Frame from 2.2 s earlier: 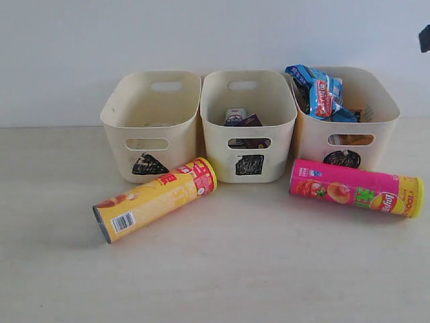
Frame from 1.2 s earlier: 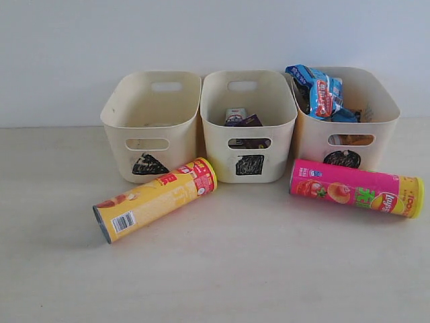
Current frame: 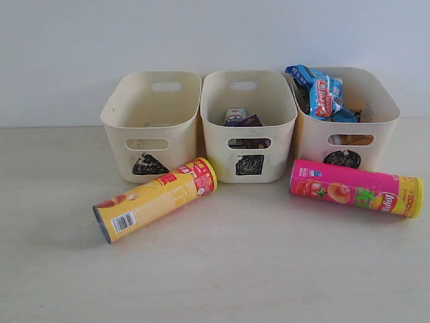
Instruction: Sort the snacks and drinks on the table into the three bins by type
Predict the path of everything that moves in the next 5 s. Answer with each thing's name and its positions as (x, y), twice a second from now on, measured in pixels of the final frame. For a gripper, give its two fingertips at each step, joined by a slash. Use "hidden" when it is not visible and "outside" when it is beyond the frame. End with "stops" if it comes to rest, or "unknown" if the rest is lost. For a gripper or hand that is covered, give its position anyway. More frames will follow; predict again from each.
robot's left gripper: outside outside outside outside outside outside outside (22, 181)/(24, 182) (96, 181)/(133, 217) (123, 173)/(159, 203) (132, 190)/(165, 217)

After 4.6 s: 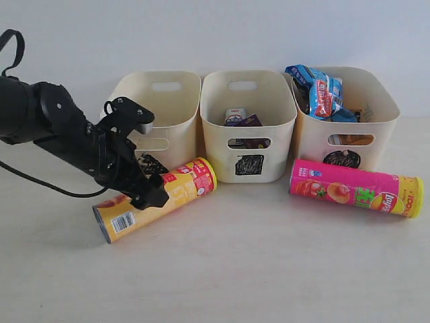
yellow chip can: (156, 200) (156, 200) (153, 204) (148, 210) (143, 216) (139, 159) (140, 67) (145, 58) (151, 70) (156, 92) (161, 133)
robot's left gripper: (126, 174)/(162, 203) (132, 193)/(165, 219) (137, 201)/(160, 221) (137, 209)/(159, 229) (129, 217)/(150, 238) (114, 181)/(138, 203) (120, 77)/(156, 87) (130, 56)/(164, 55) (140, 85)/(170, 85) (143, 98)/(172, 96) (140, 100)/(176, 98)

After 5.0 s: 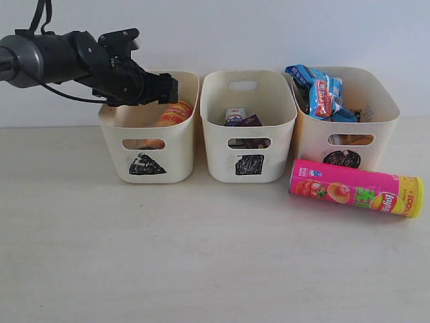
robot's left gripper: (140, 100)/(176, 98) (152, 79)/(157, 79) (139, 92)/(141, 92) (146, 111)/(148, 112) (230, 142)/(231, 145) (332, 147)/(347, 200) (352, 161)/(365, 199) (356, 152)/(358, 154) (352, 169)/(353, 171) (346, 167)/(347, 169) (360, 175)/(368, 191)

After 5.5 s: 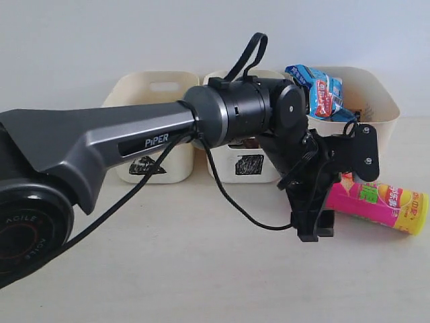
pink chip can: (359, 198) (360, 195) (360, 193) (359, 193) (365, 217) (382, 239) (371, 228) (364, 219) (354, 203) (334, 177) (270, 134)
robot's left gripper: (330, 191)/(331, 235) (343, 162)/(348, 201) (354, 144)/(355, 147) (344, 165)/(345, 168) (337, 189)/(337, 192) (336, 182)/(362, 227) (370, 202)/(407, 261) (358, 197)/(393, 247) (350, 209)/(374, 245) (320, 166)/(346, 203) (280, 128)/(311, 166)

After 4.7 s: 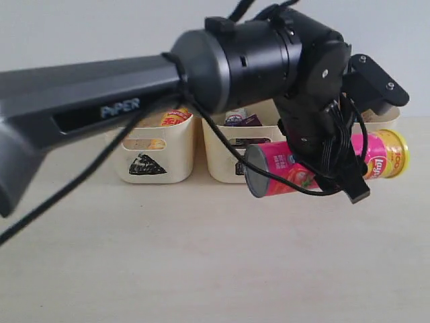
pink chip can: (327, 163) (233, 114) (161, 73) (141, 57) (145, 67) (144, 85) (144, 102) (143, 119) (143, 122) stops
robot's left gripper: (314, 149)/(342, 188) (236, 110)/(270, 143) (137, 65)/(176, 80) (128, 65)/(162, 71) (136, 62)/(168, 66) (134, 83)/(164, 87) (130, 83)/(167, 87) (125, 59)/(140, 62) (77, 66)/(80, 66) (16, 117)/(19, 118) outside

